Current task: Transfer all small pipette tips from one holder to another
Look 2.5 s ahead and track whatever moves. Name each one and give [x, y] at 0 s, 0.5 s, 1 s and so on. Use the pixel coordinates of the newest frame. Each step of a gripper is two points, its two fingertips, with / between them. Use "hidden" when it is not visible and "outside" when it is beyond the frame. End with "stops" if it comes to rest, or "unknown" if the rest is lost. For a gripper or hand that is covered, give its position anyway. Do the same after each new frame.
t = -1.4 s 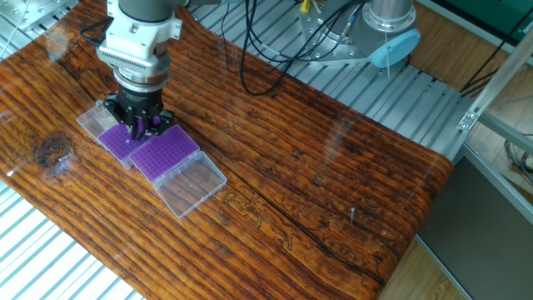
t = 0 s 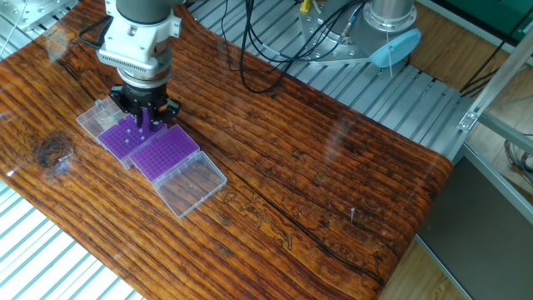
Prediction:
small clear pipette tip: [148, 124] [148, 124] [155, 124] [167, 128] [175, 138] [179, 146]
gripper: [153, 127]/[140, 123] [153, 123]/[145, 120] [159, 120]/[158, 120] [169, 123]/[168, 123] [179, 138]/[178, 137] [183, 146]/[182, 146]

